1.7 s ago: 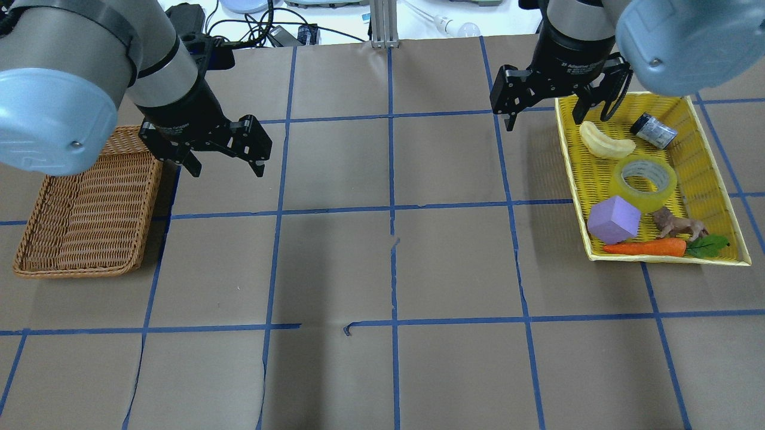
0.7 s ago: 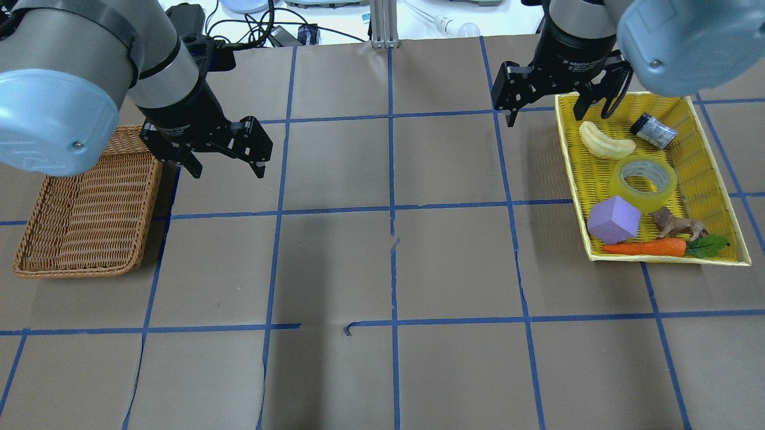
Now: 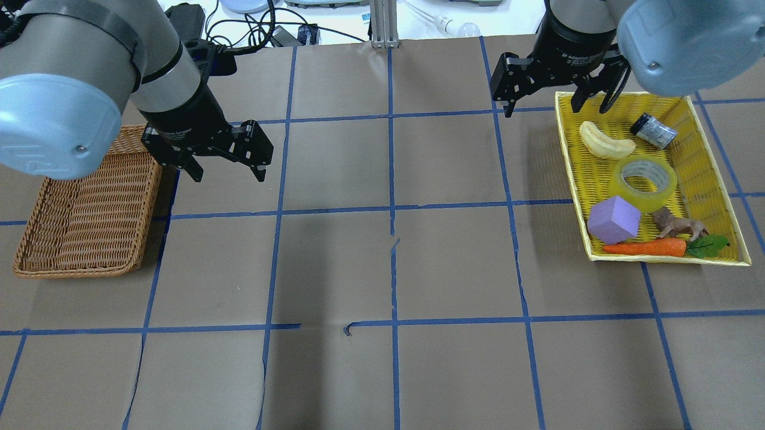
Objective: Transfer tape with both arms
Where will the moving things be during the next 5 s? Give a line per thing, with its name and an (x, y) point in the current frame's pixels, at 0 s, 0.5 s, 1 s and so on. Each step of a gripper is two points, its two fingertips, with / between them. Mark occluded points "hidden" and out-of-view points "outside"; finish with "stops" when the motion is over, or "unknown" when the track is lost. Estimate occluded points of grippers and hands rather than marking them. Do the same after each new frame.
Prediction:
yellow tape roll: (643, 183) (643, 183) (643, 183) (643, 183) (643, 183) (643, 183) (643, 183) (645, 184) (649, 186) (639, 156) (577, 116)
robot's right gripper: (510, 111)/(572, 107) (510, 112)/(572, 109) (510, 113)/(572, 109) (519, 109)/(582, 105) (595, 104)/(653, 98) (659, 129)/(707, 120) (651, 162)/(690, 151) (653, 179)/(680, 171) (667, 177)/(676, 174) (666, 140)/(675, 137) (590, 107)/(600, 103)

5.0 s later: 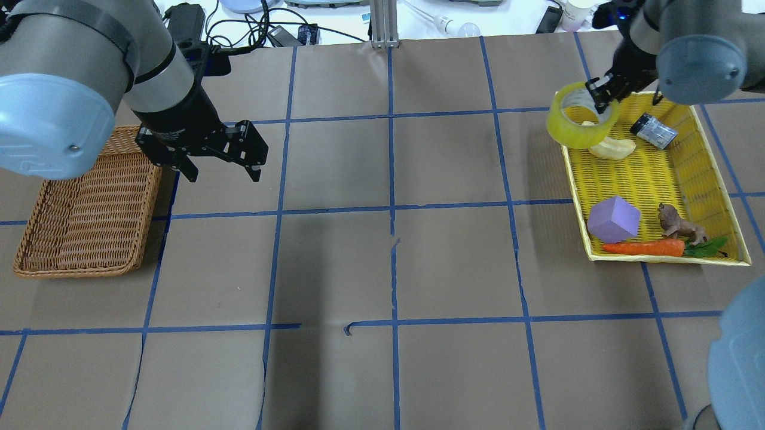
yellow tape roll: (582, 116) (525, 118) (439, 114) (396, 126) (389, 135) (390, 138) stops
robot's left gripper: (198, 177)/(255, 177) (197, 177)/(254, 177) (196, 178)/(254, 177) (196, 178)/(254, 177) (197, 178)/(254, 177) (196, 178)/(253, 177) (203, 166)/(259, 164) (250, 136)/(300, 130) (291, 116)/(337, 111) (318, 99)/(359, 93) (333, 111)/(371, 106)
robot's right gripper: (598, 107)/(608, 104) (512, 113)/(522, 111) (446, 107)/(456, 106) (408, 124)/(417, 123) (407, 134)/(416, 132) (402, 132)/(427, 129) (410, 112)/(454, 107) (482, 99)/(538, 98) (515, 120)/(578, 119) stops

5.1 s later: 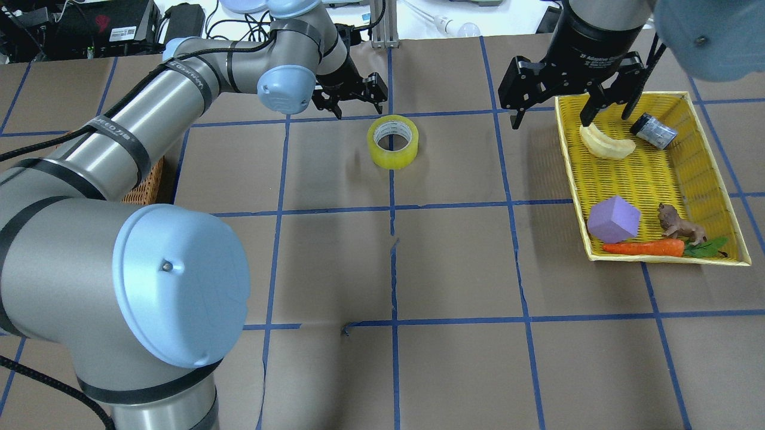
yellow tape roll: (392, 141) (392, 141) (365, 134) (317, 122) (268, 111) (169, 139) (107, 174) (96, 208) (94, 220) stops
robot's left gripper: (339, 114)/(377, 109) (359, 132)/(395, 127) (369, 145)/(388, 144) (344, 137)/(353, 137) (246, 112)/(255, 112) (134, 134)/(144, 134) (71, 182)/(80, 182) (65, 213)/(74, 214) (46, 185)/(85, 189) (93, 151)/(137, 151) (162, 136)/(210, 128)

